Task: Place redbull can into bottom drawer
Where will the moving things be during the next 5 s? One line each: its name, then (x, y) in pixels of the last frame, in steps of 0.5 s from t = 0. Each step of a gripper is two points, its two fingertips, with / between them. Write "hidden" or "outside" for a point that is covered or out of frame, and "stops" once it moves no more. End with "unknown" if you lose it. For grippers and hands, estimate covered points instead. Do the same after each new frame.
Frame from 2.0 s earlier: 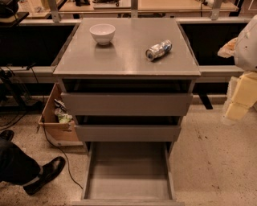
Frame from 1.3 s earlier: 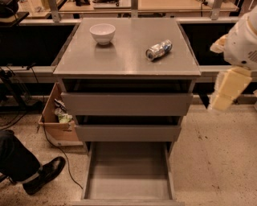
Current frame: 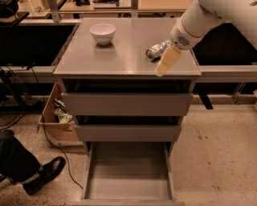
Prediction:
silver and blue Red Bull can: (159, 50) (159, 50) (159, 50) (159, 50) (159, 50) (159, 50) (158, 49) (158, 49) (157, 47) (155, 52) (152, 55)
robot gripper with yellow fingers: (158, 75)/(173, 37) (153, 72)/(171, 38) (144, 63)/(166, 34) (138, 57)/(164, 35) (138, 56)/(165, 38) (138, 54)/(167, 41) (144, 56)/(167, 51) (148, 56)/(165, 51) (151, 54)/(165, 47) (151, 61)/(163, 51) (149, 64)/(161, 53)

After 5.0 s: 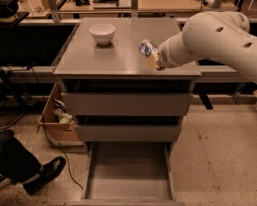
silver and blue Red Bull can: (152, 55) (154, 56) (157, 62) (163, 81) (164, 91) (161, 102) (155, 121) (152, 128) (152, 136) (155, 145) (157, 154)
robot gripper with yellow fingers: (149, 64)/(161, 53) (151, 65)/(163, 54) (154, 72)/(165, 60) (160, 92)/(172, 79) (161, 102)/(173, 89) (158, 113)/(170, 100) (152, 131)/(164, 120) (150, 139)/(161, 126) (151, 147)/(162, 135) (154, 156)/(163, 144) (156, 164)/(165, 152)

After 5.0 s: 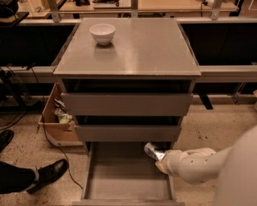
silver and blue Red Bull can: (157, 154) (152, 161) (147, 168) (144, 172) (143, 172) (143, 173) (143, 173) (141, 173) stops
robot gripper with yellow fingers: (156, 164)/(165, 152) (152, 171)/(160, 159) (147, 178)/(156, 166) (144, 182)/(152, 171) (143, 182)/(152, 171) (142, 181)/(151, 171) (141, 181)/(150, 171) (140, 180)/(149, 171) stops

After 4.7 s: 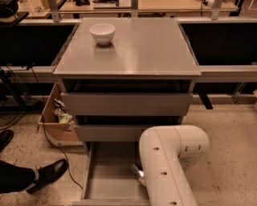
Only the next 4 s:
robot gripper with yellow fingers: (139, 180)/(148, 171) (139, 181)/(147, 172) (139, 180)/(147, 171) (139, 179)/(147, 170) (139, 179)/(147, 171) (137, 185)/(150, 170) (137, 192)/(154, 171) (139, 195)/(156, 173) (142, 200)/(159, 176)

